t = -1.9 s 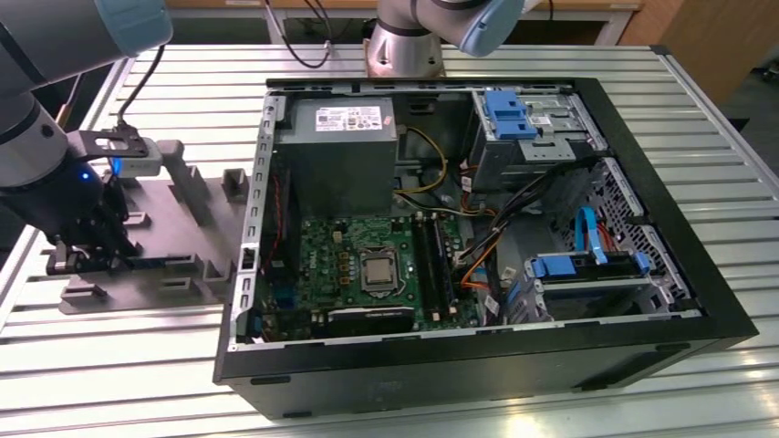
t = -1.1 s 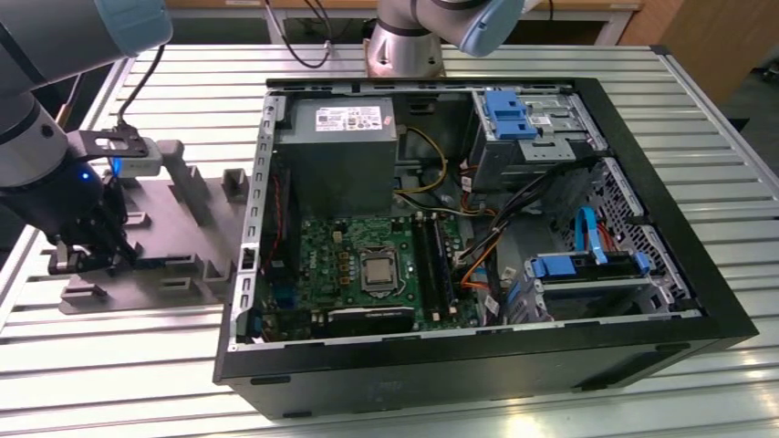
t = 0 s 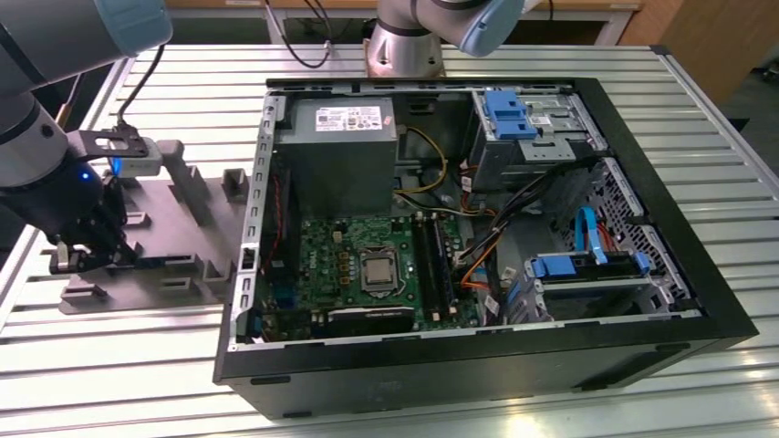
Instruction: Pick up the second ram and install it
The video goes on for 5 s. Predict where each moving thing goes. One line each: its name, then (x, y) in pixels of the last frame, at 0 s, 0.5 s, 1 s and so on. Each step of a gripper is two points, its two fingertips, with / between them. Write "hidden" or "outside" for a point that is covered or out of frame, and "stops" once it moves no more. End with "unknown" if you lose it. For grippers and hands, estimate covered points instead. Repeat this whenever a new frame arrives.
RAM stick: (136, 264) (136, 263) (136, 263) (136, 263) (135, 262) (134, 260) (132, 258) (131, 256) (129, 253) stops
gripper: (132, 264)/(131, 265) (131, 264)/(131, 265) (131, 263)/(131, 264) (131, 263)/(131, 264) (130, 263)/(130, 264) (129, 261)/(128, 262) (125, 258)/(125, 259) (123, 255)/(123, 256) (121, 253)/(121, 254) (119, 251)/(119, 252) (117, 249)/(116, 250)

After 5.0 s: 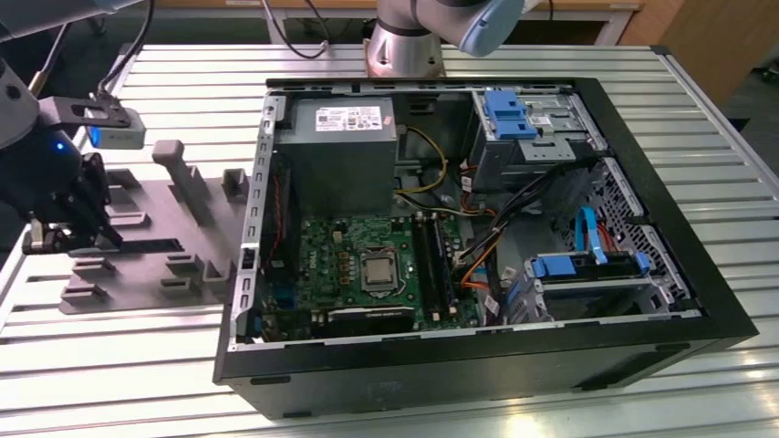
RAM stick: (125, 248) (123, 245) (120, 243) (117, 240) (113, 236) (110, 232) (106, 228) (103, 226) (100, 223) (97, 219) (94, 216)
gripper: (117, 249)/(116, 250) (114, 246)/(114, 248) (111, 244)/(111, 245) (108, 240)/(108, 242) (105, 237)/(105, 238) (102, 234)/(101, 235) (98, 230)/(98, 231) (95, 227)/(95, 228) (92, 224)/(92, 225) (89, 220)/(89, 222) (86, 217)/(85, 218)

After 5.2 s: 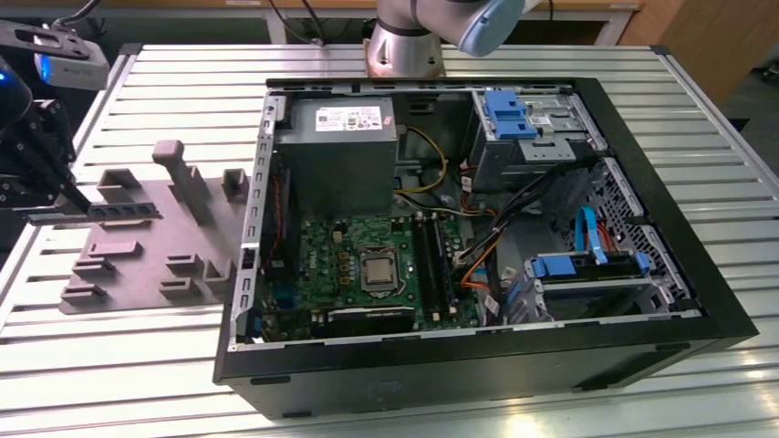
RAM stick: (92, 214) (89, 210) (85, 207) (82, 203) (79, 200) (76, 196) (72, 193) (69, 189) (66, 185) (62, 180) (58, 175)
gripper: (84, 215)/(84, 216) (81, 212)/(80, 213) (78, 208)/(77, 209) (74, 205)/(74, 206) (71, 202)/(71, 203) (68, 199)/(68, 200) (65, 195)/(64, 196) (61, 191)/(60, 192) (57, 187)/(56, 188) (52, 182)/(52, 183) (48, 177)/(47, 178)

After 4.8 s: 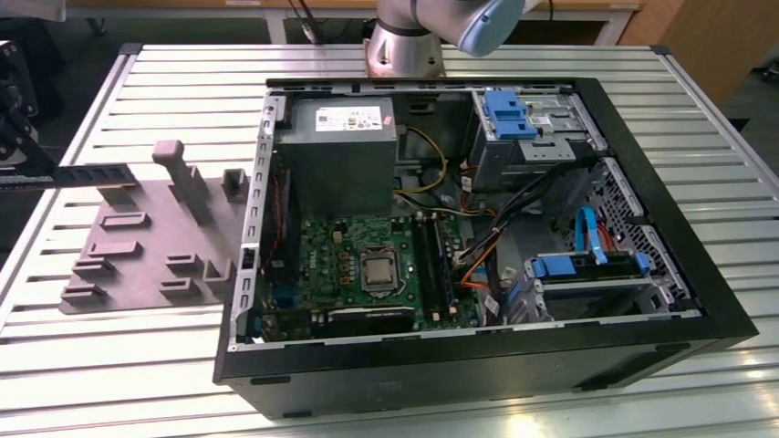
RAM stick: (60, 178) (55, 172) (51, 166) (46, 161) (41, 154) (36, 147) (31, 141) (26, 134) (20, 128) (16, 123) (13, 119)
gripper: (50, 179)/(49, 180) (45, 174)/(45, 175) (41, 169)/(40, 170) (36, 163)/(35, 165) (30, 157)/(29, 159) (24, 151)/(23, 152) (18, 144)/(17, 146) (12, 138)/(11, 139) (7, 132)/(6, 134) (2, 127)/(1, 128) outside

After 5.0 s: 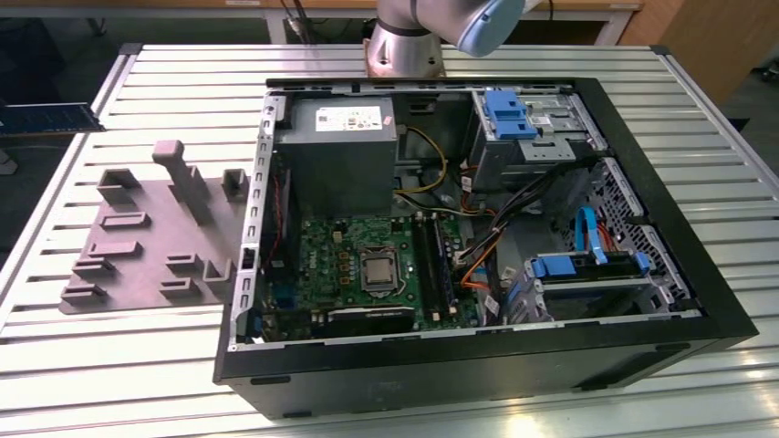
RAM stick: (13, 119) (17, 119) (20, 119) (24, 119) (33, 119) (44, 119) (56, 119) (67, 119) (80, 118) (96, 118) (108, 118)
gripper: outside (0, 124)/outside (5, 124)/(4, 125) (13, 124)/(12, 125) (23, 124)/(22, 125) (35, 123)/(34, 125) (48, 123)/(47, 124) (60, 123)/(60, 124) (74, 122)/(73, 124) (89, 122)/(88, 123) (103, 122)/(103, 123)

